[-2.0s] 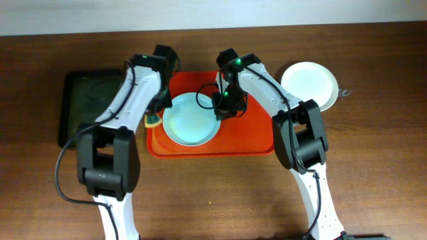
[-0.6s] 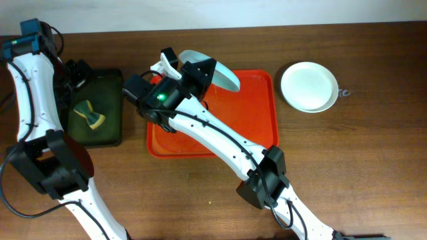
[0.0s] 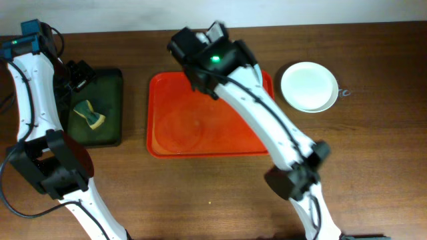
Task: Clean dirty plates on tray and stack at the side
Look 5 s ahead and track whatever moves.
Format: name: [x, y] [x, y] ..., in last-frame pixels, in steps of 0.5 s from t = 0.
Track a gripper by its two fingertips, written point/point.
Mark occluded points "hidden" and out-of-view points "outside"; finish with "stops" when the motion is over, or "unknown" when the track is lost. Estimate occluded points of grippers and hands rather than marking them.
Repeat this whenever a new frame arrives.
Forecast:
light blue plate: [242, 65] [249, 66] [255, 75] [283, 80] [316, 74] [310, 86] stops
robot's right gripper: [250, 53]/[251, 53] [258, 41]/[258, 41] [233, 64]/[234, 64] [295, 74]/[295, 74] [339, 82]/[343, 84] [335, 87]/[362, 102] [260, 144]/[289, 127] [268, 170]/[297, 154] [285, 164]/[316, 153] [289, 149]/[321, 141] [300, 145]/[335, 142]

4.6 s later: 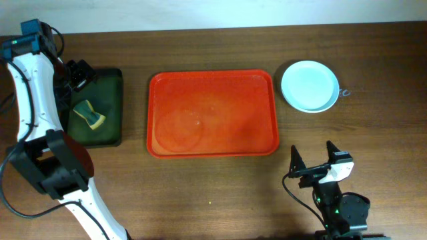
robot's left gripper: [71, 106]/[96, 83] [71, 106]/[96, 83] [71, 106]/[96, 83] [71, 106]/[96, 83] [92, 78]/[125, 71] [120, 116]/[157, 123] [119, 144]/[157, 152] [109, 152]/[146, 152] stops

